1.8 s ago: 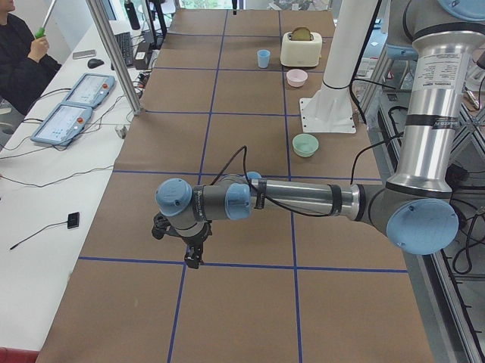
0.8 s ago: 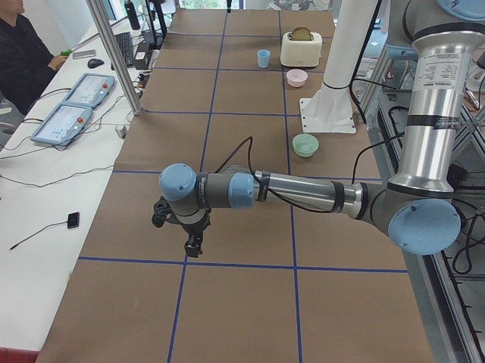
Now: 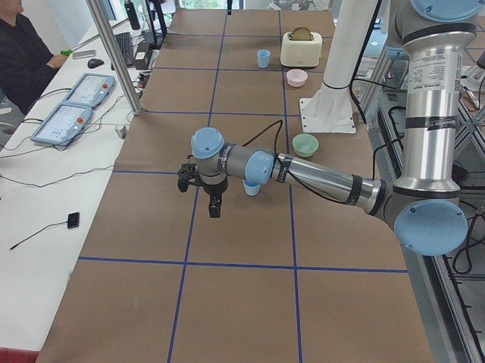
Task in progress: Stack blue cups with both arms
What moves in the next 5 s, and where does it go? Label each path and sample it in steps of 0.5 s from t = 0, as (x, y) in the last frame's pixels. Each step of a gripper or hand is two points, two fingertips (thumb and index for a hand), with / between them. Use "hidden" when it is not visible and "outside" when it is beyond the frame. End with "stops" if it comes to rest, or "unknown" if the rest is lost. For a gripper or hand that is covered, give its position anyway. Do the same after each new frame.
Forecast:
light blue cup: (252, 184) (252, 184) (252, 184) (252, 184) (252, 184) (252, 184) (252, 184) (252, 184) (247, 172) (241, 158) (230, 136)
hand on the left: (63, 56)/(67, 57) (62, 55)/(67, 57) (86, 60)/(93, 55) (93, 63)/(100, 58) (95, 66)/(104, 62) (76, 70)/(83, 69) (55, 74)/(61, 76) (34, 78)/(38, 83) (23, 91)/(27, 96) (13, 104)/(17, 109) (27, 86)/(30, 92)
robot's left gripper: (217, 215)/(220, 192) (228, 203)/(230, 182) (234, 199)/(235, 179) (239, 196)/(241, 177) (244, 194)/(247, 175) (247, 193)/(249, 179) (249, 190)/(250, 185) (249, 191)/(249, 186) (248, 185)/(248, 185) (243, 165)/(243, 165) (230, 135)/(229, 135)

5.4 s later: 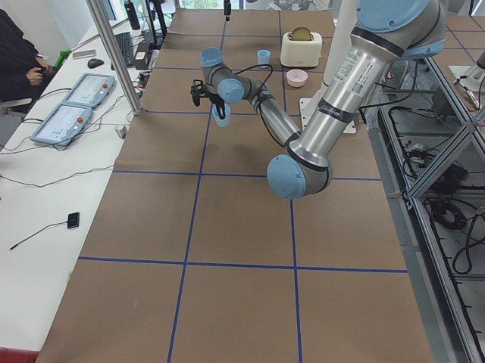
light blue cup: (221, 116) (226, 112) (230, 107) (234, 105) stops
hand on the left: (39, 70)/(42, 76) (60, 69)/(65, 71) (80, 67)/(87, 66) (95, 66)/(104, 62) stops
robot's left gripper: (222, 119)/(222, 119) (227, 105)/(227, 105) (233, 104)/(233, 104) (234, 107)/(234, 106) (234, 109)/(234, 105) (233, 108)/(232, 95) (225, 113)/(224, 98) (206, 124)/(208, 109) (201, 128)/(204, 112) (201, 130)/(204, 114) (200, 132)/(203, 116)
robot's right gripper: (228, 21)/(226, 15) (229, 25)/(226, 20) (234, 29)/(229, 25) (237, 31)/(231, 27) (238, 31)/(232, 27) (241, 33)/(235, 30) (252, 39)/(245, 35) (257, 45)/(249, 41) (261, 50)/(253, 47) (263, 52)/(255, 48) (264, 54)/(258, 52)

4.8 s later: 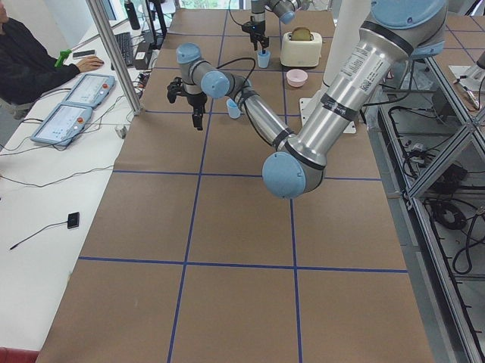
light blue cup: (263, 58) (263, 58) (260, 57) (250, 55) (240, 52) (233, 57) (227, 67) (228, 80) (230, 84) (232, 88) (234, 91)
robot's left gripper: (200, 130)/(203, 115) (200, 133)/(203, 117) (200, 133)/(204, 117) (200, 133)/(203, 117) (201, 134)/(204, 119) (202, 137)/(205, 122) (201, 141)/(206, 126) stops
robot's right gripper: (264, 54)/(257, 50) (263, 54)/(259, 52) (260, 53)/(260, 53) (254, 49)/(254, 49) (238, 45)/(238, 45) (230, 51)/(230, 50) (227, 62)/(227, 62) (227, 76)/(227, 76) (230, 84)/(230, 83) (232, 86)/(232, 85) (233, 86)/(233, 86)

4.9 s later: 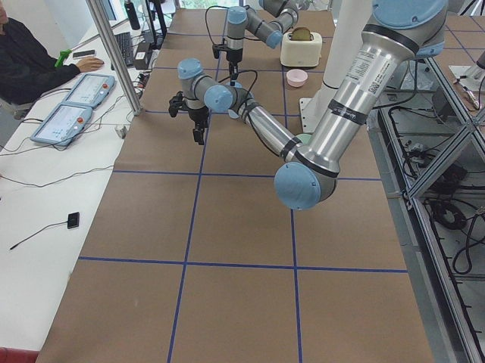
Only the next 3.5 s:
light blue cup: (234, 91) hidden hidden hidden hidden (234, 104) stops
hand on the left: (95, 66)/(104, 62) (84, 62)/(90, 58) (72, 57)/(77, 54) (63, 55)/(67, 52) (63, 58)/(67, 55) stops
robot's left gripper: (202, 145)/(206, 129) (202, 145)/(206, 129) (201, 145)/(205, 129) (193, 148)/(199, 132) (180, 163)/(188, 146) (168, 194)/(180, 174) (169, 229)/(181, 206) (177, 250)/(188, 224)
robot's right gripper: (233, 86)/(233, 86) (234, 89)/(233, 85) (234, 87)/(232, 79) (218, 69)/(217, 61) (205, 44)/(205, 36) (207, 27)/(207, 19) (219, 11)/(219, 4) (230, 8)/(231, 1)

